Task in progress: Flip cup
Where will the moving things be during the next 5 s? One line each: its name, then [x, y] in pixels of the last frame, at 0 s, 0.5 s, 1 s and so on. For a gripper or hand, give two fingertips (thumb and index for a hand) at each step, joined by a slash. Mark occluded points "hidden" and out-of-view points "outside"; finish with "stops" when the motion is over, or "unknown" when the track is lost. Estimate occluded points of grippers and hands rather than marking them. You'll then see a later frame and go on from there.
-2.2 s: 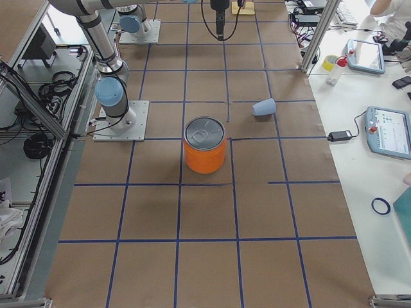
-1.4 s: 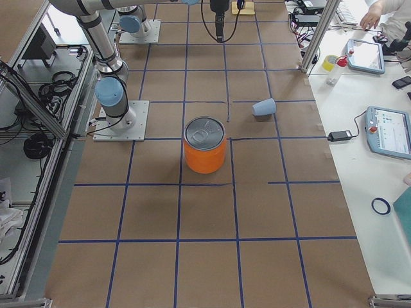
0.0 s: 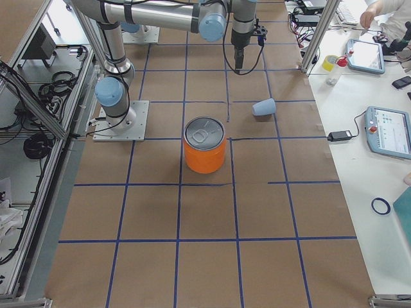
light blue cup: [264, 107] [264, 107] [264, 107] [264, 107] [264, 107] [265, 104] [267, 97] [269, 89] [261, 74] [252, 59] [244, 47]
person's hand: [368, 28]/[365, 29] [365, 30]/[361, 32] [364, 31]/[359, 32] [363, 31]/[357, 33] [362, 32]/[356, 33] [361, 33]/[356, 34] [362, 32]/[356, 33] stops
robot's right gripper: [243, 66]/[244, 79] [255, 85]/[257, 98] [259, 94]/[263, 106] [260, 99]/[264, 112] [256, 104]/[261, 116] [255, 107]/[259, 119] [255, 111]/[259, 119] [258, 100]/[261, 108] [252, 69]/[257, 75] [247, 55]/[256, 57] [242, 56]/[251, 54]

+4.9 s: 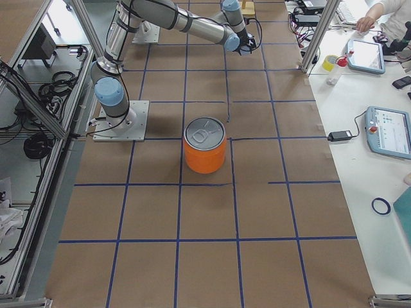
light blue cup: [245, 46] [240, 49] [236, 51] [233, 53] stops
robot's left gripper: outside outside outside outside outside outside outside outside [220, 11]/[221, 14] [225, 30]/[225, 30] [231, 43]/[232, 39]
robot's right gripper: [243, 55]/[252, 54] [236, 59]/[245, 56] [231, 62]/[241, 60] [230, 61]/[239, 59] [228, 61]/[239, 59] [226, 60]/[240, 57] [227, 53]/[241, 51] [239, 53]/[252, 57] [251, 64]/[257, 74] [234, 57]/[233, 68] [226, 49]/[222, 61]

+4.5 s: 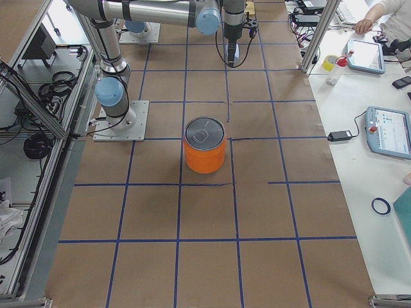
light blue cup: [233, 53] [233, 53] [233, 53] [236, 50] [244, 39] [248, 27] [247, 19] [246, 21] stops
robot's left gripper: [225, 30]/[225, 30] [231, 43]/[232, 40] [234, 47]/[235, 44] [236, 46]/[236, 46] [248, 33]/[248, 33] [252, 22]/[252, 22] [248, 21]/[248, 21] [246, 23]/[246, 24] [245, 17]/[244, 22] outside/[236, 5] outside
robot's right gripper: [234, 57]/[233, 68] [226, 49]/[222, 61] [225, 48]/[220, 60] stops

